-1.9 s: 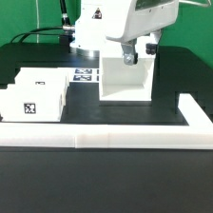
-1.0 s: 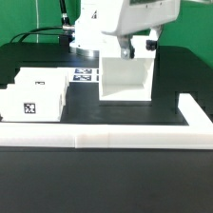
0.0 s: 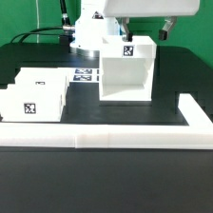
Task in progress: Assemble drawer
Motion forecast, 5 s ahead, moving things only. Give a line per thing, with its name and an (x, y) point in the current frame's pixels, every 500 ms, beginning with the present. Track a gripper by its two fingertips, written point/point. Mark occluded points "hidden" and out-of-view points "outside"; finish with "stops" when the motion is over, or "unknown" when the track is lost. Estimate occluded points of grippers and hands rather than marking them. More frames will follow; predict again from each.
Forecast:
white drawer housing: (127, 69) (127, 69) (127, 69) (127, 69) (127, 69) (125, 69) (125, 70) (126, 79) (135, 91) (134, 89) (142, 87)
gripper: (130, 41)/(160, 40) (134, 36)/(164, 35) (140, 40)/(170, 40) (135, 47)/(164, 47) (139, 48)/(157, 48) (148, 48)/(149, 48) (147, 48)/(149, 48) (151, 57)/(153, 57) (163, 68)/(165, 68) (165, 67)/(167, 67) (166, 67)/(168, 67)

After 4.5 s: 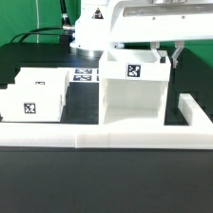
white drawer housing: (134, 89) (142, 87) (150, 85) (158, 85) (165, 91) (169, 94) stops
gripper: (165, 67)/(167, 67) (166, 67)/(168, 67) (171, 66)/(173, 66) (171, 70)/(172, 70) (175, 76)/(176, 76) (180, 82)/(181, 82) (181, 82)/(182, 83) (177, 77)/(190, 85) (172, 71)/(192, 77) (158, 56)/(188, 55) (135, 44)/(176, 41)

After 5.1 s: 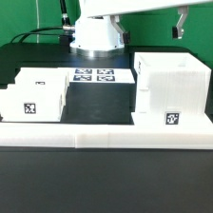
white drawer with knob: (33, 102) (33, 102) (33, 102) (33, 102) (33, 102) (33, 102) (33, 102) (33, 102) (33, 102) (33, 102) (44, 95)
gripper: (131, 42)/(172, 38) (104, 47)/(144, 42) (65, 55)/(103, 52) (52, 63)/(89, 60) (43, 87)/(77, 84) (43, 91)/(77, 87) (44, 104)/(77, 102) (44, 105)/(77, 103) (58, 104)/(62, 104) (59, 104)/(61, 104) (67, 95)/(69, 95)

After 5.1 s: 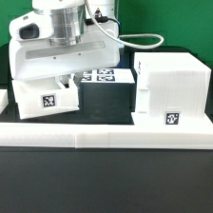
white drawer with knob: (46, 95) (52, 97) (59, 99) (68, 102) (78, 105) (84, 108) (88, 110) (97, 112) (105, 115) (108, 113) (110, 114)
gripper: (68, 94)/(70, 93) (66, 94)/(68, 93) (67, 95)/(68, 94) (65, 99)/(66, 98) (66, 100)/(66, 99) (72, 104)/(72, 103) (75, 106)/(75, 105) (89, 110)/(89, 109) (95, 111)/(95, 110) (97, 110)/(97, 110) (99, 111)/(99, 110)

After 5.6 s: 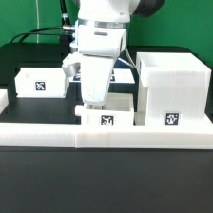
white drawer with knob: (108, 112) (111, 114) (111, 114) (112, 111) (107, 109) (107, 110) (108, 110) (110, 110) (114, 111) (118, 113) (120, 113)
gripper: (97, 110)/(97, 110) (98, 110)/(98, 109) (98, 110)/(98, 109) (100, 107)/(100, 106) (97, 104)/(97, 103) (88, 105)/(88, 104) (95, 106)/(95, 105) (97, 108)/(97, 107) (105, 110)/(105, 109) stops

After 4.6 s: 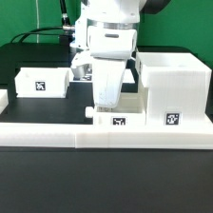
white drawer with knob: (118, 113) (120, 113) (122, 113) (126, 113) (129, 113) stops
gripper: (106, 111)/(106, 110) (105, 109)/(105, 108) (109, 111)/(109, 110) (112, 111)/(112, 110) (113, 109)/(112, 101) (108, 89)/(107, 76) (80, 90)/(79, 75) (63, 102)/(62, 85) (74, 113)/(74, 93) (81, 114)/(78, 94) (98, 113)/(95, 93)

